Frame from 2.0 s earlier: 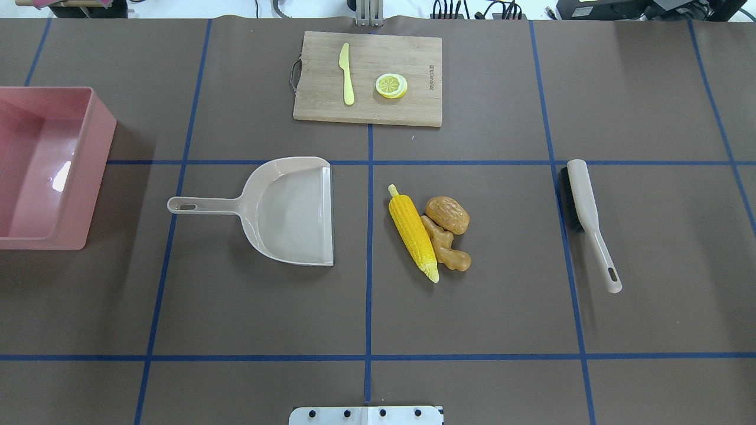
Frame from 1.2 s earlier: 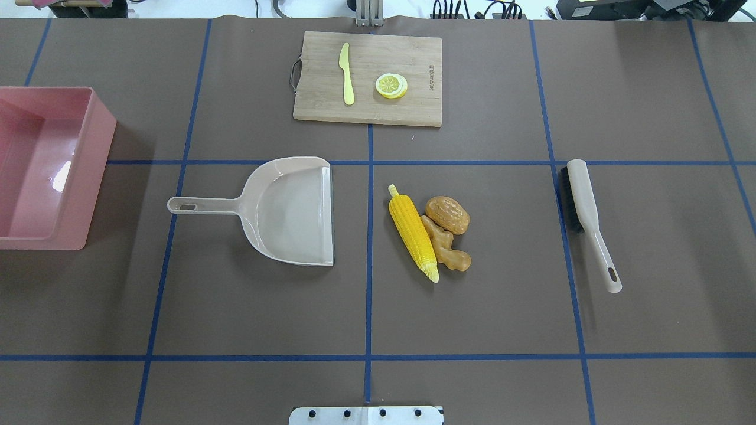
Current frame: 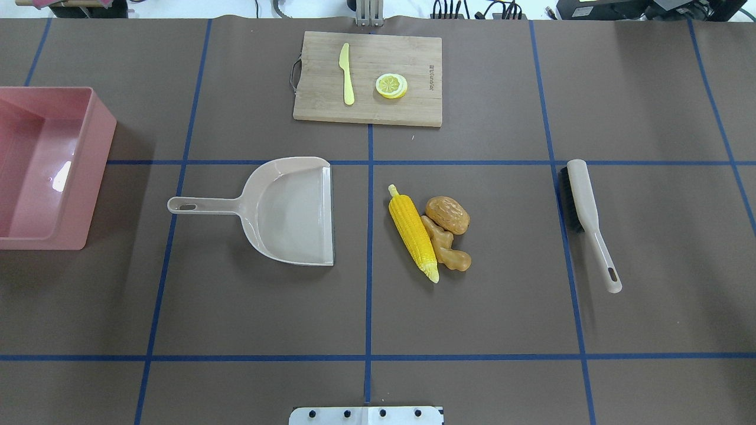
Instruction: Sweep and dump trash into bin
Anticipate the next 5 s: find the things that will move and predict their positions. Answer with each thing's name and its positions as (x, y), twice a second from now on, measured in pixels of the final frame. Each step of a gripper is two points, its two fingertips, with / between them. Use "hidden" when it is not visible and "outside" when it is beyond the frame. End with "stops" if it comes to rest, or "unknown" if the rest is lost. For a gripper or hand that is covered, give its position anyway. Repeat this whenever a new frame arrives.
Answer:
beige brush with black bristles: (587, 216) (587, 216) (587, 216) (588, 216) (589, 216) (590, 216) (601, 198) (618, 187) (646, 178) (626, 180) (596, 183)
robot's left gripper: outside outside outside outside (57, 138)/(96, 170) (129, 157)/(150, 202) (184, 173)/(184, 220) (198, 191)/(194, 236) (217, 189)/(214, 231) (224, 187)/(221, 228) (212, 194)/(208, 235)
robot's right gripper: outside (670, 229)/(720, 232) (595, 250)/(643, 249) (585, 266)/(632, 264) (590, 272)/(624, 270) (600, 273)/(613, 272) (610, 258)/(623, 257) (630, 246)/(643, 245) (664, 240)/(677, 239) (644, 216)/(657, 216) (601, 230)/(613, 232)

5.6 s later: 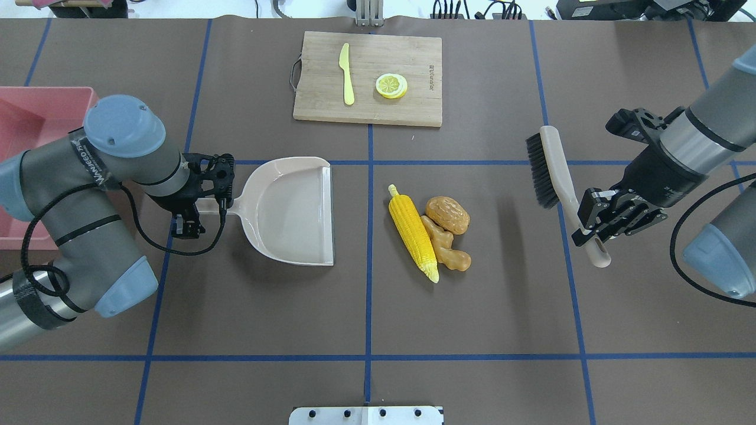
beige dustpan: (279, 210) (284, 200) (293, 193) (330, 215) (343, 237) (345, 240) (339, 237) (344, 231) (348, 227) stops
beige brush with black bristles: (561, 187) (539, 205) (518, 222) (510, 230) (503, 233) (496, 234) (491, 237) (485, 243) (466, 248) (428, 251) (404, 253)
yellow corn cob: (413, 234) (413, 234) (413, 234) (413, 234) (413, 234) (413, 234) (413, 234) (412, 234) (403, 236) (381, 240) (362, 242)
brown potato: (448, 214) (448, 214) (448, 214) (448, 214) (448, 214) (448, 214) (448, 214) (442, 211) (425, 206) (392, 196) (373, 192)
tan ginger root: (445, 247) (445, 247) (445, 247) (445, 247) (445, 247) (445, 247) (445, 247) (443, 248) (434, 253) (415, 262) (415, 260)
robot's left gripper: (205, 205)/(202, 236) (204, 219)/(204, 219) (217, 202)/(217, 202) (254, 220)/(254, 220) (270, 239)/(270, 240) (271, 241)/(271, 242) (263, 239)/(263, 239) (268, 237)/(268, 237) stops
robot's right gripper: (575, 244)/(587, 246) (550, 262)/(562, 264) (527, 280)/(538, 282) (519, 288)/(530, 290) (509, 291)/(520, 294) (502, 292)/(513, 295) (502, 296)/(513, 297) (496, 305)/(507, 305) (472, 309)/(483, 309) (440, 312)/(451, 312) (409, 315)/(421, 315)

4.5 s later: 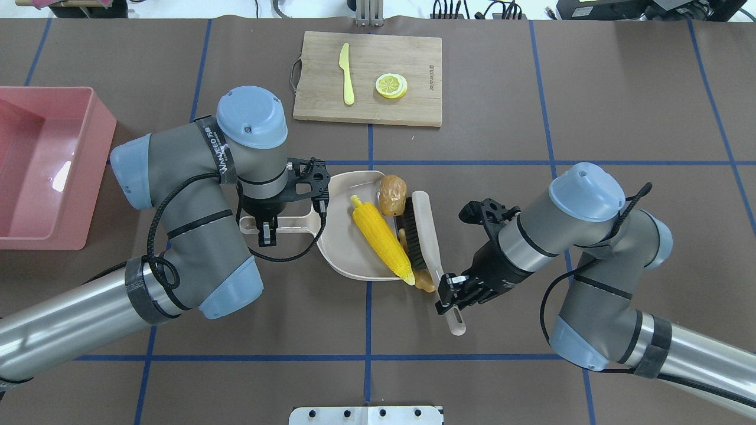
beige dustpan: (351, 226) (351, 226) (351, 226) (352, 229) (355, 235) (360, 243) (360, 245) (359, 245) (357, 246) stops
beige brush with black bristles: (429, 251) (405, 253) (403, 244) (428, 251) (474, 272) (468, 317) (453, 325) (437, 326) (425, 319) (410, 309) (391, 298)
yellow corn cob: (382, 240) (362, 242) (360, 241) (365, 240) (375, 240) (380, 249) (378, 252) (375, 253) (372, 254) (366, 252) (359, 250)
brown potato: (392, 196) (374, 192) (371, 192) (373, 194) (378, 197) (385, 205) (385, 207) (384, 208) (382, 208) (380, 207) (377, 206)
tan ginger root: (415, 262) (415, 260) (415, 260) (417, 261) (420, 264) (423, 264) (419, 259) (415, 252) (411, 248) (405, 241) (399, 231)
robot's left gripper: (272, 236)/(272, 236) (272, 236)/(272, 237) (271, 237)/(271, 237) (271, 238)/(271, 239) (275, 244)/(275, 245) (280, 251)/(280, 251) (281, 254)/(281, 255) (280, 253)/(280, 253) (275, 252)/(275, 252) stops
robot's right gripper: (441, 312)/(452, 312) (410, 315)/(421, 315) (400, 312)/(412, 313) (430, 296)/(442, 298) (474, 327)/(487, 331) (462, 379)/(476, 384) (453, 402)/(466, 406) (426, 396)/(440, 400) (406, 380)/(419, 384) (383, 365)/(397, 369) (369, 359)/(382, 362)

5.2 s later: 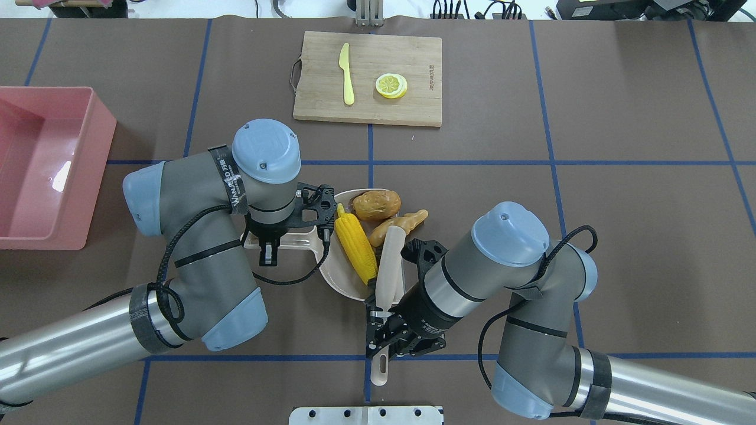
beige brush with black bristles: (385, 294) (392, 285) (410, 272) (441, 246) (457, 233) (455, 241) (455, 239) (445, 236) (425, 236) (405, 243) (399, 247)
tan ginger root: (397, 228) (398, 227) (401, 226) (403, 225) (403, 224) (403, 223) (403, 223) (399, 224) (390, 227) (382, 233) (378, 233)
robot's right gripper: (368, 355)/(382, 359) (378, 342)/(392, 346) (393, 331)/(407, 337) (423, 303)/(436, 310) (454, 280)/(466, 285) (464, 310)/(475, 312) (474, 306)/(485, 307) (448, 293)/(459, 294) (423, 294)/(434, 295) (399, 306)/(411, 308) (389, 310)/(401, 312)

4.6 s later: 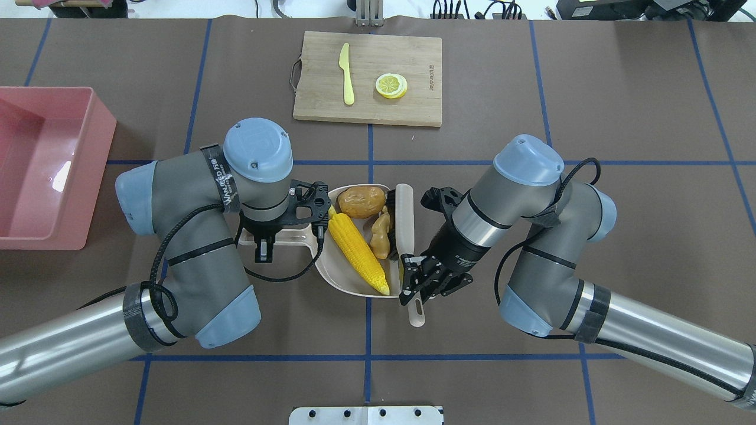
beige dustpan: (347, 240) (347, 237) (349, 228) (354, 217) (358, 204) (357, 188) (352, 184) (346, 185) (345, 160) (322, 128) (264, 102)
beige brush with black bristles: (405, 243) (397, 248) (406, 244) (417, 237) (423, 233) (427, 228) (435, 224) (445, 223) (482, 200) (525, 155) (566, 142)
yellow corn cob: (357, 250) (357, 248) (360, 239) (364, 228) (369, 214) (370, 198) (365, 194) (359, 196) (359, 171) (337, 137) (280, 108)
brown potato: (361, 201) (363, 198) (367, 190) (371, 179) (374, 166) (374, 149) (367, 145) (363, 145) (354, 118) (321, 84) (253, 59)
tan ginger root: (382, 233) (377, 233) (383, 228) (392, 219) (398, 206) (400, 191) (396, 188) (391, 188) (390, 161) (366, 121) (307, 85)
robot's left gripper: (268, 246)/(268, 247) (268, 246)/(268, 246) (271, 235)/(271, 236) (276, 226)/(276, 227) (282, 215)/(282, 215) (283, 203)/(283, 203) (276, 204)/(276, 205) (269, 204)/(269, 205) (271, 194)/(271, 194) (252, 184)/(253, 184) (219, 170)/(220, 171)
robot's right gripper: (395, 308)/(407, 310) (389, 311)/(402, 313) (399, 305)/(411, 308) (415, 295)/(427, 297) (417, 292)/(429, 296) (421, 286)/(434, 289) (430, 282)/(443, 286) (444, 280)/(456, 284) (474, 258)/(486, 263) (513, 214)/(524, 220) (551, 166)/(561, 170)

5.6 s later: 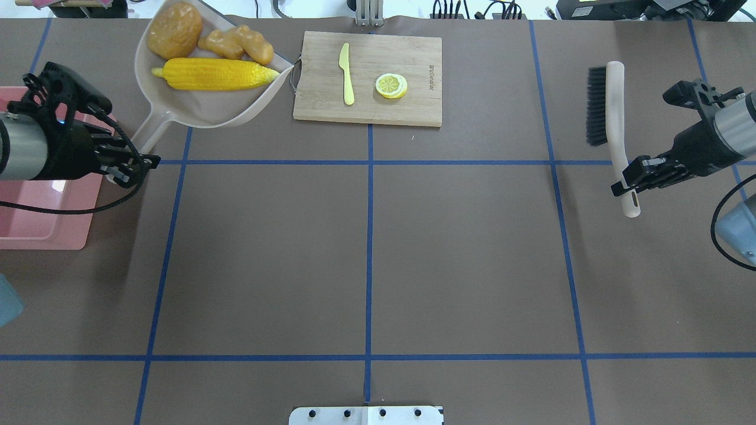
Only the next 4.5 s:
beige dustpan: (197, 73) (123, 75) (64, 82) (24, 115) (0, 153) (0, 182) (0, 211) (0, 229) (0, 242) (0, 236)
beige brush with black bristles: (612, 126) (631, 144) (646, 159) (647, 166) (643, 172) (640, 182) (636, 191) (633, 196) (631, 200) (630, 202)
yellow corn cob: (214, 74) (141, 74) (80, 78) (30, 101) (0, 134) (0, 169) (0, 204) (0, 224) (0, 239) (0, 234)
brown potato: (175, 29) (94, 35) (30, 45) hidden hidden hidden hidden hidden hidden hidden
tan ginger root: (239, 45) (162, 38) (99, 40) (40, 67) (0, 103) (0, 138) (0, 173) (1, 194) (3, 209) (1, 206)
robot's left gripper: (153, 158)/(153, 158) (89, 156)/(90, 156) (21, 187)/(21, 187) outside outside outside outside outside outside outside
robot's right gripper: (609, 192)/(618, 193) (634, 206)/(645, 206) (666, 227)/(678, 225) (666, 235)/(679, 233) (662, 229)/(676, 228) (661, 236)/(675, 235) (651, 246)/(665, 246) (642, 256)/(656, 256) stops

